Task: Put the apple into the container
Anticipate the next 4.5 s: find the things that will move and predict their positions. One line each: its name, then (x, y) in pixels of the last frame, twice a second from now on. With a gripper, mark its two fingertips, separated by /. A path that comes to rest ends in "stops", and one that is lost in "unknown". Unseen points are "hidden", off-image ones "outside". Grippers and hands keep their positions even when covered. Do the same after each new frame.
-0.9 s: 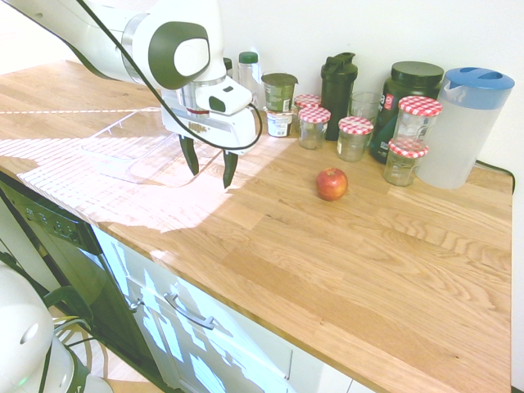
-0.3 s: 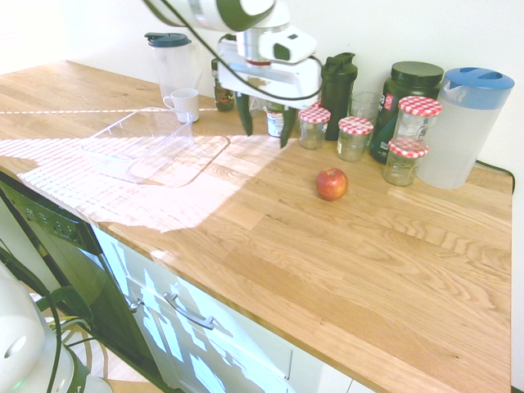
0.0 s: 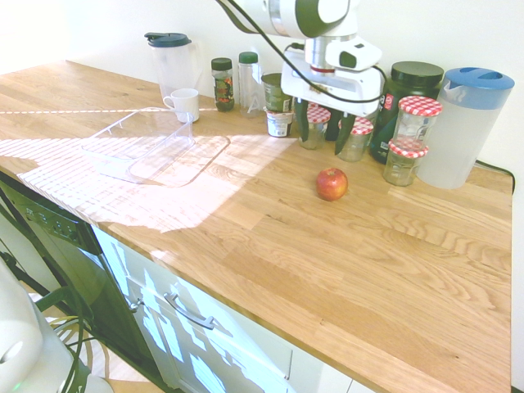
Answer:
red apple: (332, 184) (332, 184) (332, 184) (332, 184) (302, 147) (208, 117) (144, 123) (138, 132) (143, 136) (147, 140)
robot gripper: (304, 142)/(337, 155) (320, 163)/(352, 177) (318, 177)/(348, 192) (316, 187)/(344, 201) (286, 150)/(314, 161) (193, 123)/(222, 130) (130, 131)/(160, 134) (123, 136)/(153, 140) (126, 134)/(156, 137) (129, 131)/(160, 135)

